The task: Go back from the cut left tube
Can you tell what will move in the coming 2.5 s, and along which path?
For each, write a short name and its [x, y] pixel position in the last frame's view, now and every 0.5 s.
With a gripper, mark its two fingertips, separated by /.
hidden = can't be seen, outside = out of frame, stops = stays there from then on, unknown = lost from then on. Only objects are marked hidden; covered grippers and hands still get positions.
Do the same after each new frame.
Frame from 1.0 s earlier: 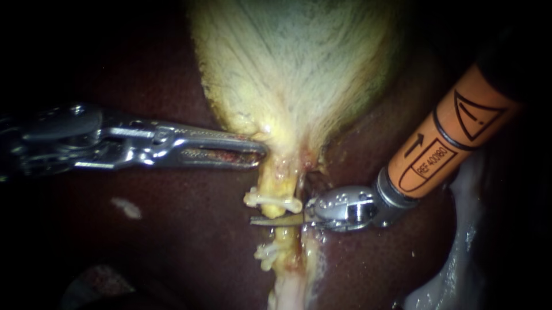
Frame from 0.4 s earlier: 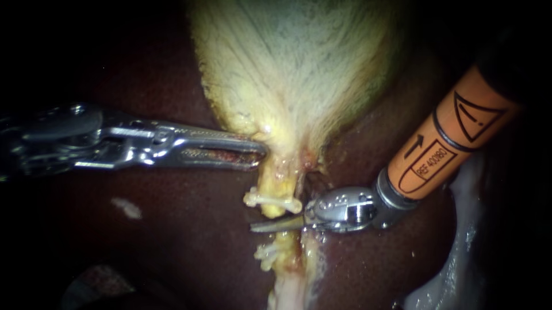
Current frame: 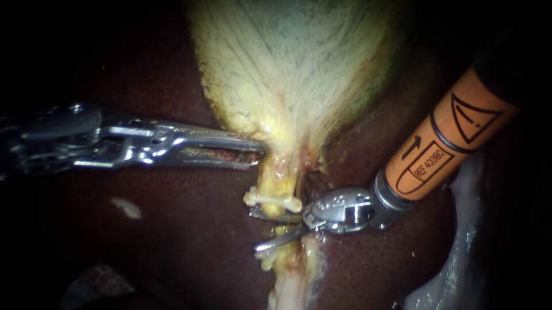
left forceps gripper: [265, 146]/[261, 164] [263, 144]/[260, 162] [260, 141]/[257, 158] [261, 141]/[257, 158] [270, 151]/[265, 167] [279, 156]/[274, 171]
right scissors gripper: [248, 214]/[255, 250] [251, 228]/[259, 272] [305, 214]/[320, 259] [340, 184]/[353, 233] [347, 177]/[360, 227] [350, 177]/[362, 227]

